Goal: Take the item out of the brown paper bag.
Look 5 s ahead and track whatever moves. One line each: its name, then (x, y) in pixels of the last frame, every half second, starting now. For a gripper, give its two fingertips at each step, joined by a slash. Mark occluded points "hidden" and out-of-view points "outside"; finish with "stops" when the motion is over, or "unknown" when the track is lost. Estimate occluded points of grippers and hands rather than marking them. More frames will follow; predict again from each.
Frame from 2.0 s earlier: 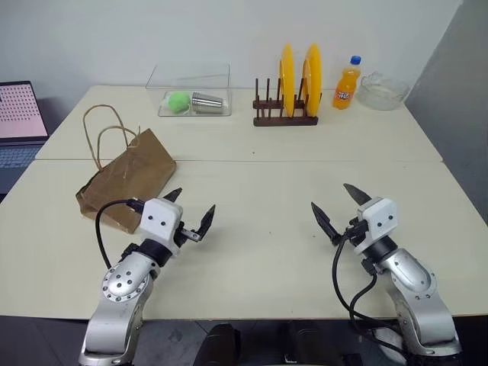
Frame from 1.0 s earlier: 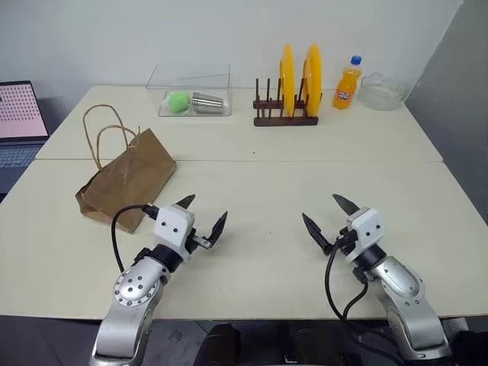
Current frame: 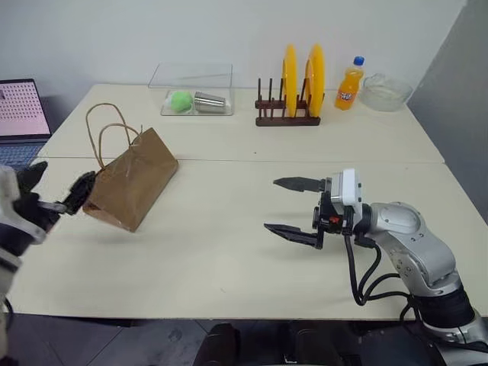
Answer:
brown paper bag: (127, 179) (127, 179) (127, 179) (127, 179) (127, 179) (147, 174) (195, 161) (244, 158) (266, 160) (268, 164) (265, 166)
left gripper: (47, 162)/(95, 172) (65, 133)/(101, 149) (77, 146)/(108, 163) (81, 177)/(110, 193) (95, 169)/(120, 183) (125, 160)/(141, 169) (176, 144)/(184, 150) (228, 138)/(232, 143) (256, 141)/(259, 145) (256, 143)/(259, 147) (252, 146)/(255, 150)
right gripper: (273, 182)/(264, 224) (265, 183)/(256, 229) (266, 186)/(256, 232) (265, 190)/(256, 237) (261, 190)/(252, 240) (266, 192)/(256, 241) (283, 193)/(268, 235) (306, 190)/(282, 223) (325, 189)/(294, 216) stops

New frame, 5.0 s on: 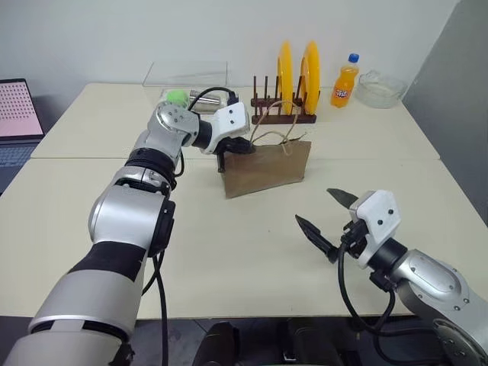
brown paper bag: (265, 166) (258, 166) (258, 166) (258, 166) (258, 166) (270, 194) (281, 205) stops
left gripper: (252, 146)/(255, 150) (242, 133)/(245, 150) (197, 152)/(202, 169) (203, 191)/(221, 206) (210, 199)/(229, 216) (213, 215)/(228, 235) (222, 205)/(234, 232) (271, 214)/(270, 256) (293, 228)/(284, 266) (301, 225)/(292, 264) (300, 218)/(291, 257)
right gripper: (326, 189)/(295, 214) (319, 186)/(287, 213) (311, 159)/(284, 191) (311, 98)/(307, 102) (281, 142)/(278, 146) (287, 172)/(284, 176) (296, 183)/(294, 187) (312, 240)/(310, 252) (323, 261)/(319, 273) (335, 263)/(329, 278) (341, 255)/(330, 282)

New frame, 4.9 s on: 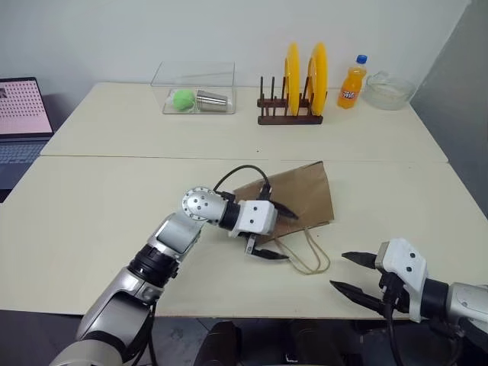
brown paper bag: (283, 204) (283, 204) (283, 204) (285, 206) (285, 204) (283, 194) (282, 190) stops
left gripper: (298, 218)/(290, 258) (307, 220)/(295, 256) (311, 223)/(297, 259) (314, 238)/(304, 259) (312, 241)/(308, 246) (304, 210)/(302, 213) (299, 197)/(297, 200) (298, 172)/(297, 175) (292, 141)/(290, 145) (291, 126)/(290, 130) (291, 132)/(291, 137)
right gripper: (341, 255)/(329, 281) (344, 258)/(332, 287) (345, 256)/(331, 285) (341, 253)/(328, 284) (336, 253)/(324, 285) (313, 236)/(305, 269) (299, 235)/(297, 250) (293, 245)/(294, 251) (285, 257)/(287, 262) (280, 252)/(280, 261) (274, 227)/(275, 241)

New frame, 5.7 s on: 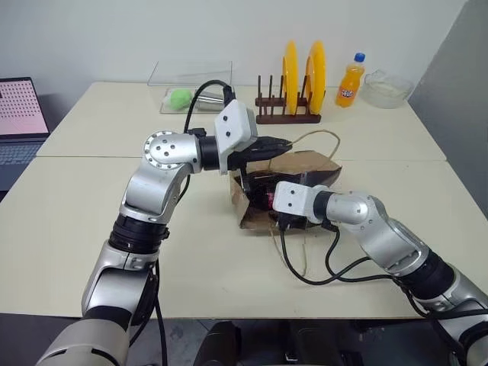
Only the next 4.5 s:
brown paper bag: (284, 191) (284, 193) (280, 188) (276, 187) (278, 186) (280, 186) (281, 183) (281, 179) (281, 174) (282, 175)
cola bottle with red cap: (274, 197) (274, 199) (272, 197) (271, 194) (318, 173) (365, 152) (373, 168) (368, 181) (363, 193) (361, 198)
left gripper: (292, 142)/(292, 146) (292, 141)/(292, 145) (290, 138)/(290, 143) (278, 133)/(278, 138) (276, 132)/(276, 136) (274, 130)/(274, 134) (273, 127)/(274, 135) (270, 122)/(273, 140) (267, 116)/(273, 145) (268, 103)/(278, 143)
right gripper: (267, 191)/(268, 213) (268, 190)/(268, 211) (267, 189)/(268, 207) (276, 184)/(279, 203) (324, 162)/(324, 183) (372, 141)/(369, 163) (377, 156)/(369, 179) (364, 165)/(346, 191) (350, 175)/(322, 203) (339, 175)/(307, 204)

